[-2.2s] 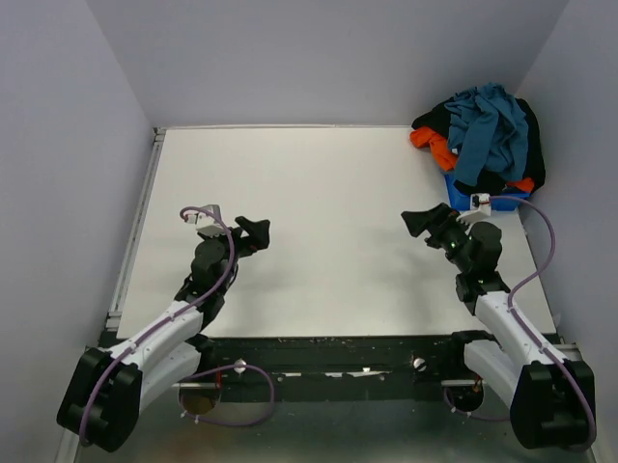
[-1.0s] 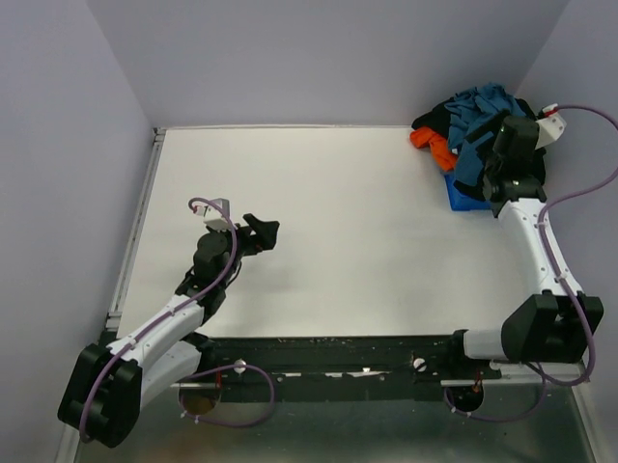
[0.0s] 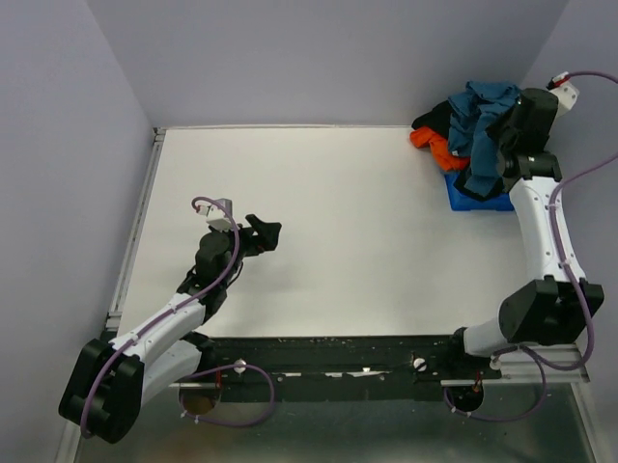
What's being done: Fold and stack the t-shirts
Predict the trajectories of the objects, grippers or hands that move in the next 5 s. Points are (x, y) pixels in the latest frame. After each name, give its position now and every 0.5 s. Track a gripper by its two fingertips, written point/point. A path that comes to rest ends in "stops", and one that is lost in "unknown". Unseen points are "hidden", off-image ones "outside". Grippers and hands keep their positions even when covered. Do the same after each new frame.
teal t-shirt: (487, 129) (402, 174) (343, 233) (343, 232) (342, 232) (344, 231) (344, 229) (339, 226) (341, 201) (351, 179) (329, 178)
robot's left gripper: (254, 227)/(279, 223) (256, 228)/(281, 225) (256, 228)/(281, 225) (279, 230)/(302, 228) (284, 232)/(301, 232) (273, 235)/(293, 233) (281, 239)/(281, 239) (241, 220)/(241, 220) (221, 193)/(221, 193) (174, 126)/(174, 126) (192, 104)/(192, 104)
robot's right gripper: (496, 120)/(496, 120) (363, 121)/(390, 110) (364, 208)/(387, 205) (356, 231)/(373, 229) (360, 243)/(360, 243) (378, 223)/(378, 223) (390, 227)/(390, 227) (430, 206)/(430, 206) (440, 150)/(440, 150) (494, 123)/(494, 123) (432, 94)/(432, 94)

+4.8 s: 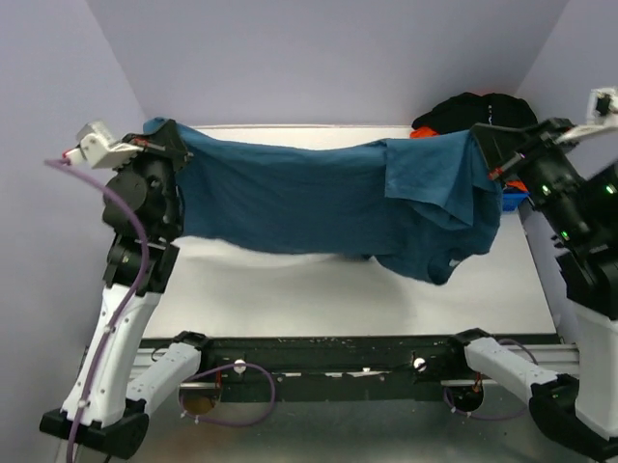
teal t-shirt: (343, 201) (309, 145) (322, 202) (243, 247) (228, 256) (228, 257) (234, 258) (279, 243) (325, 231) stops
robot's left gripper: (171, 119)/(171, 119) (171, 71)/(171, 71) (101, 126)/(101, 126) (175, 138)/(175, 138) (180, 137)/(180, 137) (172, 140)/(172, 140) (171, 141)/(171, 141) (198, 144)/(198, 144) (218, 178)/(218, 178) stops
robot's right gripper: (473, 123)/(473, 123) (441, 59)/(441, 59) (541, 137)/(541, 137) (377, 170)/(396, 167) (299, 258)/(316, 249) (272, 298)/(289, 289) (282, 297)/(282, 297) (373, 216)/(373, 216) (382, 205)/(403, 209) (353, 292)/(371, 290) (359, 307)/(364, 307)

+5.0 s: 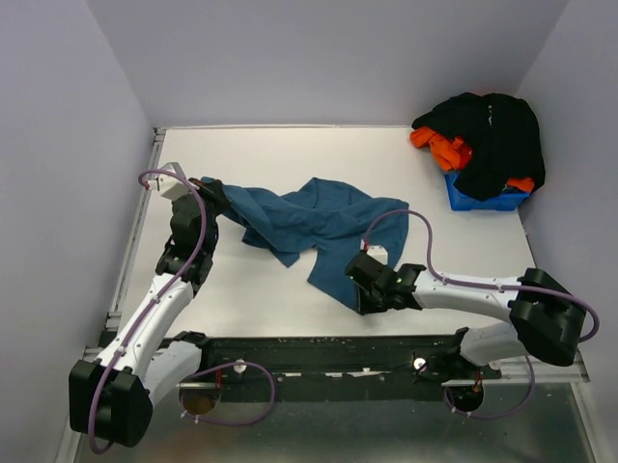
teal t-shirt: (325, 231) (314, 219) (332, 186) (389, 198) (350, 154) (369, 173) (376, 223) (337, 235) (323, 222) stops
robot's left gripper: (218, 180)/(218, 180) (227, 169)/(227, 169) (203, 122)/(203, 122) (157, 105)/(157, 105) (225, 103)/(225, 103) (182, 121)/(182, 121) (168, 98)/(168, 98) (228, 164)/(228, 164) (231, 140)/(234, 137) (212, 163)/(236, 148) (194, 216)/(211, 199)
robot's right gripper: (358, 307)/(364, 307) (390, 221)/(390, 221) (490, 113)/(490, 113) (607, 106)/(607, 106) (420, 59)/(420, 59) (554, 125)/(554, 125) (575, 63)/(575, 63) (384, 131)/(384, 131) (396, 95)/(399, 96) (393, 161)/(407, 168) (413, 220)/(425, 227)

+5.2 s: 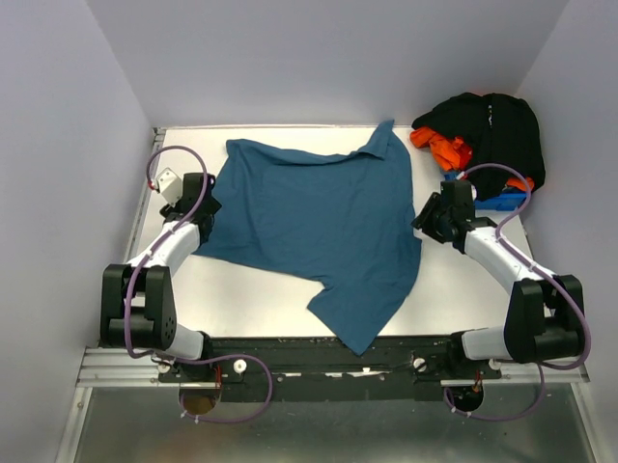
teal t-shirt: (321, 221) (321, 221) (321, 221) (320, 221) (312, 222) (303, 223) (296, 225) (294, 224) (297, 221) (295, 220) (290, 221)
robot's left gripper: (190, 221)/(206, 205) (186, 241)/(199, 224) (189, 255)/(200, 239) (197, 239)/(197, 239) (179, 242)/(179, 242) (162, 244)/(162, 244) (161, 240)/(161, 240) (159, 238)/(159, 238) (161, 233)/(161, 233) (150, 237)/(150, 237) (155, 231)/(155, 231)
robot's right gripper: (415, 223)/(427, 230) (413, 237)/(424, 244) (409, 237)/(419, 245) (411, 239)/(411, 239) (385, 224)/(405, 232) (398, 208)/(411, 215) (394, 215)/(402, 219) (389, 218)/(389, 218) (398, 191)/(416, 196) (400, 203)/(404, 204) (376, 203)/(387, 207)

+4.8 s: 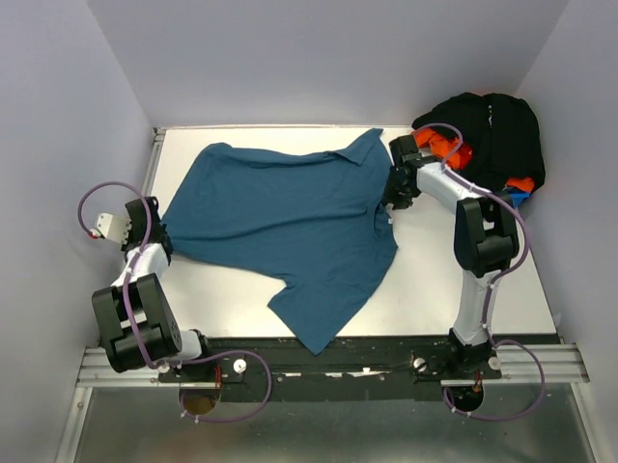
teal t-shirt: (291, 221) (289, 221) (295, 220) (305, 214) (307, 214) (307, 214) (307, 214) (315, 220) (313, 220) (311, 208) (313, 200)
robot's left gripper: (151, 235)/(151, 235) (156, 230)/(156, 230) (160, 225)/(160, 225) (165, 223)/(165, 223) (168, 223)/(168, 223) (168, 224)/(168, 224) (167, 224)/(167, 224) (190, 228)/(190, 228) (193, 244)/(193, 244) (187, 231)/(187, 231) (187, 210)/(187, 210)
robot's right gripper: (385, 206)/(393, 208) (377, 204)/(380, 205) (408, 198)/(408, 198) (406, 204)/(420, 208) (361, 276)/(376, 276) (333, 324)/(348, 321) (321, 333)/(335, 329) (357, 336)/(357, 336) (388, 307)/(388, 307) (395, 241)/(395, 241) (400, 211)/(400, 211)

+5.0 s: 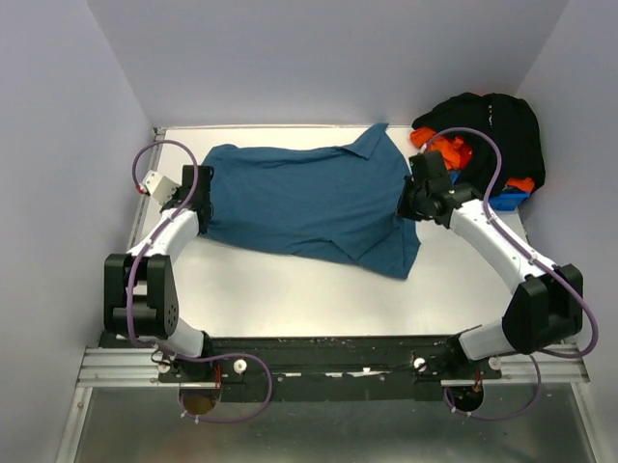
robot's left gripper: (187, 211)/(187, 211) (192, 204)/(192, 204) (195, 191)/(195, 191) (198, 192)/(198, 192) (198, 191)/(198, 191) (186, 196)/(203, 174) (178, 229)/(194, 205) (173, 227)/(186, 200) stops
robot's right gripper: (399, 212)/(399, 212) (404, 199)/(404, 199) (397, 188)/(397, 188) (395, 179)/(395, 179) (392, 176)/(392, 176) (393, 195)/(408, 200) (408, 255)/(415, 260) (402, 258)/(408, 264) (404, 250)/(411, 258) stops

